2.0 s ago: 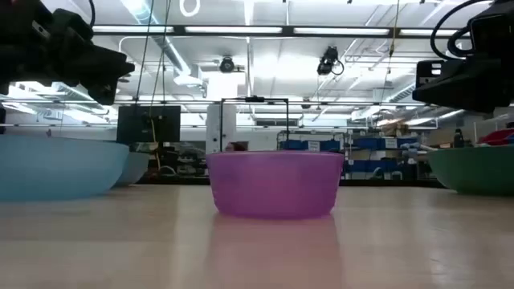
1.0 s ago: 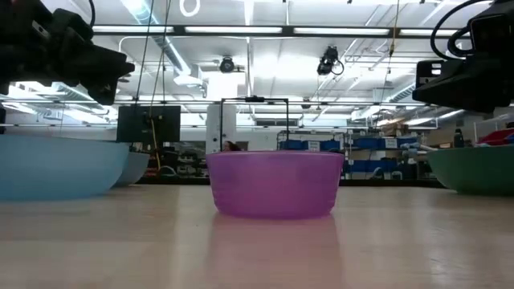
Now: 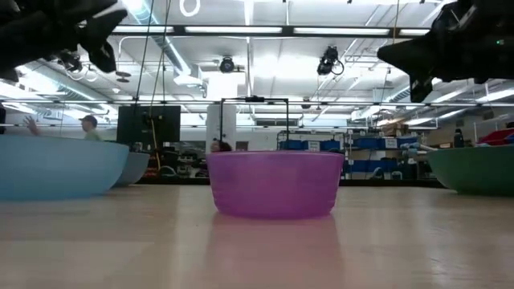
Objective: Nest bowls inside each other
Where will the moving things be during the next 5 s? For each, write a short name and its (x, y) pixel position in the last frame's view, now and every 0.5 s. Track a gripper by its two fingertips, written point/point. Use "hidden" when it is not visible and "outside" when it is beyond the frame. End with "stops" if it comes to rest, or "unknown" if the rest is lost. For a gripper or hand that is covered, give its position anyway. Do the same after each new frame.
light blue bowl: (43, 168) (43, 168) (43, 168) (43, 168) (43, 168) (43, 168) (43, 168) (43, 168) (95, 167) (147, 167) (195, 162)
robot's left gripper: (125, 9)/outside outside outside (139, 56)/(133, 43) (148, 104)/(146, 93) (161, 77)/(159, 66) (121, 119)/(113, 118) (122, 146)/(105, 148) (125, 174)/(116, 177) (181, 163)/(181, 164) (207, 155)/(206, 156)
robot's right gripper: (378, 52)/(378, 52) (380, 29)/(380, 29) (379, 30)/(379, 31) (366, 69)/(366, 70) (361, 81)/(361, 83) (359, 82)/(359, 84) (359, 82)/(359, 84) (359, 80)/(359, 82) stops

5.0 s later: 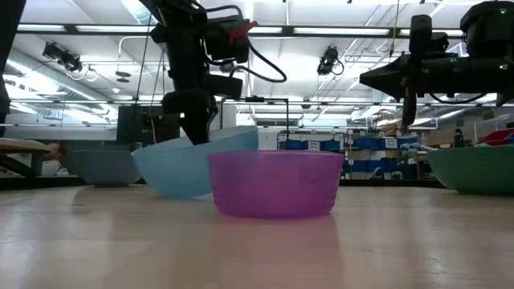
light blue bowl: (195, 162) (190, 168) (191, 168) (191, 168) (191, 168) (191, 168) (191, 168) (191, 168) (188, 168) (182, 168) (190, 168)
translucent purple bowl: (276, 184) (275, 184) (275, 184) (275, 184) (275, 184) (275, 184) (275, 184) (275, 184) (278, 184) (281, 185) (291, 185)
beige bowl: hidden hidden hidden hidden hidden hidden hidden (86, 59) (117, 87) (169, 134) (191, 154)
robot's left gripper: (207, 155)/(206, 156) (195, 157)/(193, 157) (138, 109)/(127, 102) outside outside outside outside (80, 73)/(80, 73) (174, 91)/(174, 91) (187, 128)/(187, 128) (203, 135)/(205, 131)
robot's right gripper: (359, 78)/(359, 79) (359, 78)/(359, 79) (359, 82)/(359, 84) (359, 88)/(359, 89) (360, 88)/(360, 90) (361, 85)/(361, 86) (361, 85)/(361, 87) stops

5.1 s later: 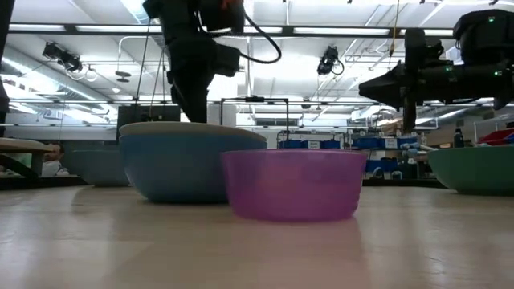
off-white bowl: hidden hidden hidden hidden hidden hidden hidden hidden hidden (428, 80) (354, 15)
robot's left gripper: (202, 129)/(204, 124) (155, 83)/(158, 82) (106, 122)/(106, 129) (102, 141)/(102, 149) (125, 132)/(128, 136) (145, 114)/(150, 116) (161, 101)/(166, 101) (161, 99)/(166, 98) (159, 99)/(164, 99) (167, 70)/(173, 69) (157, 54)/(164, 51)
robot's right gripper: (358, 89)/(359, 93) (341, 78)/(342, 93) (336, 52)/(337, 66) (340, 45)/(341, 58) (415, 68)/(415, 87) outside outside outside outside (377, 80)/(377, 80) (320, 32)/(320, 32)

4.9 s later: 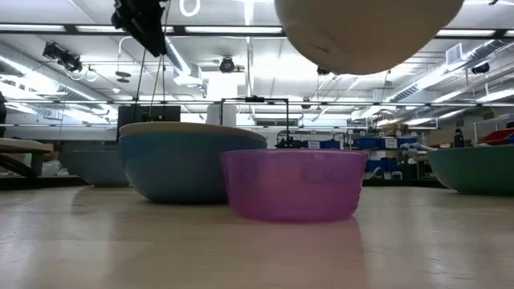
translucent purple bowl: (294, 185) (294, 185) (294, 185) (294, 185) (314, 185) stops
off-white bowl: (369, 13) (297, 25) (217, 61) (204, 92) (201, 144) stops
gray bowl: (110, 168) (110, 168) (110, 168) (110, 168) (110, 168) (110, 168) (110, 168) (110, 168) (115, 165) (157, 117) (185, 62)
robot's left gripper: (159, 56)/(165, 54) (151, 50)/(158, 48) (151, 50)/(158, 48) (151, 50)/(158, 48) (149, 51)/(155, 49) (108, 106)/(113, 110) (111, 137)/(117, 141) (116, 153)/(121, 158) (125, 171)/(126, 172) (157, 132)/(157, 132) (150, 46)/(150, 45)
robot's right gripper: (330, 32)/(330, 32) (276, 23)/(276, 23) (220, 68)/(220, 68) (210, 97)/(210, 97) (201, 98)/(203, 101) outside/(222, 6) outside outside outside outside outside

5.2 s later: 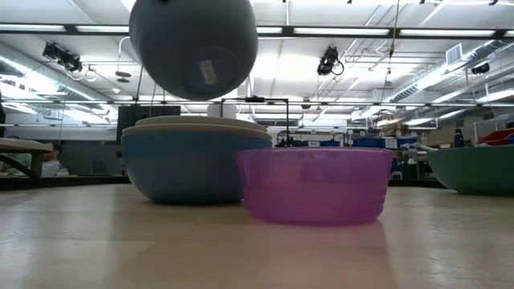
off-white bowl: (201, 144) (193, 144) (191, 144) (191, 144) (191, 144) (190, 144) (190, 144) (190, 144) (190, 143) stops
gray bowl: (193, 39) (192, 96) (192, 108) (192, 108) (191, 110) (190, 117) (190, 125) (190, 125) (190, 125) (193, 123) (196, 121)
dark green bowl: (486, 169) (486, 169) (486, 169) (486, 169) (486, 169) (486, 169) (486, 169) (478, 169) (432, 161) (352, 126) (272, 91)
robot's left gripper: (169, 3)/(169, 3) (165, 87)/(153, 78) (175, 38)/(160, 19) (168, 18)/(157, 1) (165, 75)/(151, 57) (142, 107)/(125, 85) (178, 38)/(159, 8) (191, 11)/outside outside (182, 23)/(185, 20) (177, 41)/(183, 41)
robot's right gripper: outside (385, 2)/(387, 7) (442, 73)/(446, 74) (460, 130)/(466, 128) (453, 134)/(459, 132) (451, 134)/(458, 133) (447, 140)/(455, 138) (453, 162)/(458, 158) (411, 155)/(411, 155) (289, 32)/(289, 32) (240, 26)/(240, 26)

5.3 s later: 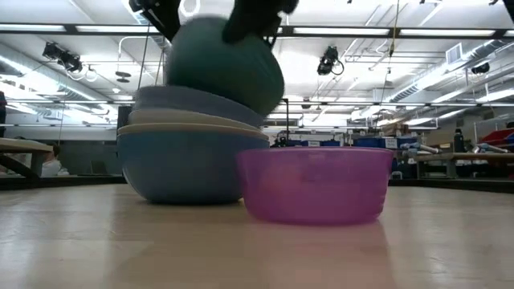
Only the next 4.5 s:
light blue bowl: (193, 167) (213, 168) stops
beige bowl: (193, 157) (213, 157) stops
off-white bowl: (194, 140) (210, 144) stops
gray bowl: (198, 120) (211, 125) stops
dark green bowl: (224, 71) (212, 101) (212, 108) stops
robot's left gripper: (175, 43)/(181, 43) (176, 43)/(182, 43) (196, 65)/(202, 60) (221, 124)/(229, 118) (247, 148)/(258, 143) (241, 164)/(253, 160) (242, 179)/(253, 176) (245, 169)/(245, 169) (223, 90)/(223, 90) (218, 71)/(218, 71)
robot's right gripper: (228, 40)/(228, 40) (223, 67)/(222, 75) outside/(250, 9) outside outside outside outside outside outside outside

